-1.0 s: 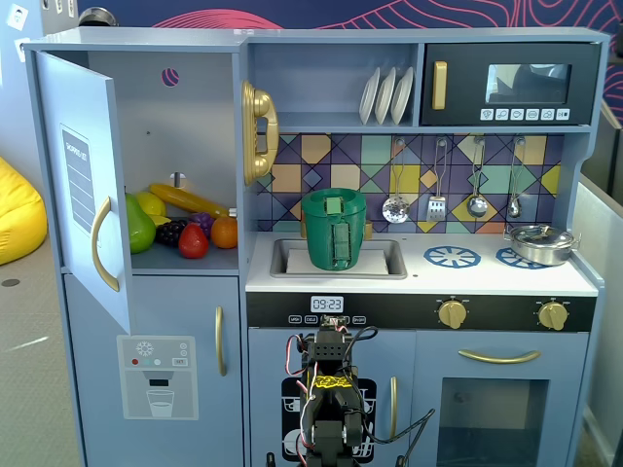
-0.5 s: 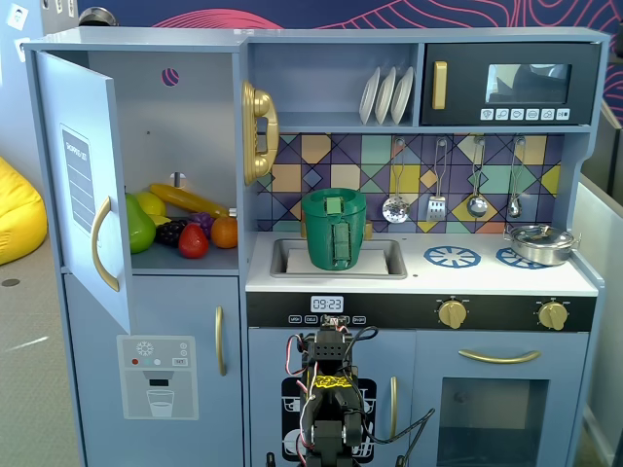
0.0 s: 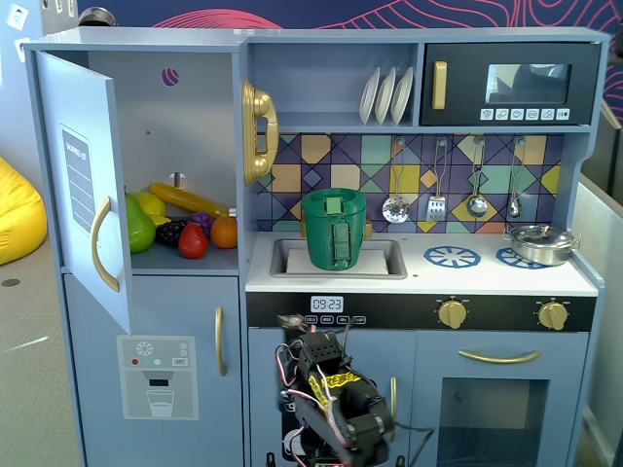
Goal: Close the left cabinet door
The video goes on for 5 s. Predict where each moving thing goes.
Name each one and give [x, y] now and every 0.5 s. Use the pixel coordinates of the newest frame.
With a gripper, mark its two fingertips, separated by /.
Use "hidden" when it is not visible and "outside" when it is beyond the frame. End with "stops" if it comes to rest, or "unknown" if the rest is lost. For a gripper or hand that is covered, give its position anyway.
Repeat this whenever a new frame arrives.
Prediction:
blue cabinet door with shopping list: [84, 181] [84, 181] [84, 181] [84, 181] [93, 179] [125, 171] [139, 163] stops
gripper: [312, 422]/[311, 422] [203, 357]/[203, 358] [133, 312]/[133, 312] [85, 296]/[85, 296] [94, 276]/[94, 276] [147, 245]/[147, 245] [213, 216]/[213, 216] [218, 288]/[218, 288] [330, 379]/[330, 379] [346, 430]/[346, 430] [346, 430]/[342, 429]

